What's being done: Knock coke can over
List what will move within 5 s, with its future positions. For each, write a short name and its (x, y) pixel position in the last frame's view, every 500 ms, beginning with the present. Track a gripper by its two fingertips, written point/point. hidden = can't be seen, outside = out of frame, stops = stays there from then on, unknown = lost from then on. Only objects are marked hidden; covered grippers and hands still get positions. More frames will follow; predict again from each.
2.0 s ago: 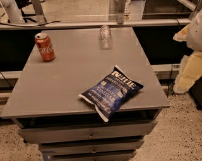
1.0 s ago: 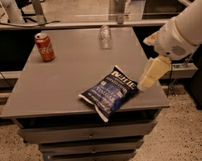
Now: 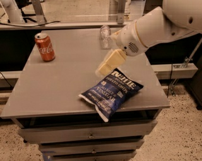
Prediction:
red Coca-Cola can: (45, 47) (45, 47) (45, 47) (45, 47) (45, 47) (45, 47) (45, 47) (44, 47) (42, 48) (42, 45) (42, 41)
robot gripper: (98, 74)/(110, 36) (79, 72)/(92, 36) (61, 69)/(73, 34) (49, 66)/(61, 32) (40, 64)/(53, 31) (38, 62)/(51, 30) (37, 62)/(50, 32) (37, 57)/(46, 35) (37, 52)/(43, 38) (37, 49)/(44, 34) (37, 46)/(45, 29)

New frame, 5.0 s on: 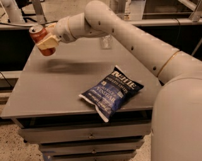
red Coca-Cola can: (42, 41) (46, 42) (49, 43) (51, 46) (51, 53) (51, 59) (50, 65) (49, 68) (47, 69) (51, 74) (55, 76)
robot gripper: (37, 46)/(45, 29) (43, 49)/(46, 32) (49, 51)/(48, 36) (53, 55)/(48, 40) (53, 62)/(48, 46) (53, 69)/(47, 53) (54, 74)/(46, 59) (53, 76)/(43, 61) (51, 78)/(41, 62) (59, 83)/(31, 57) (62, 85)/(28, 55)

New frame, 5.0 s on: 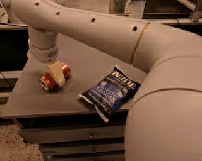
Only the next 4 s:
red Coca-Cola can: (55, 76) (55, 76) (48, 72) stops
robot gripper: (62, 85)/(28, 55) (65, 87)/(28, 59) (69, 87)/(33, 61) (70, 88)/(33, 63) (72, 89)/(33, 65) (71, 86)/(35, 58) (72, 79)/(42, 44) (77, 70)/(63, 29) (80, 59)/(83, 15)

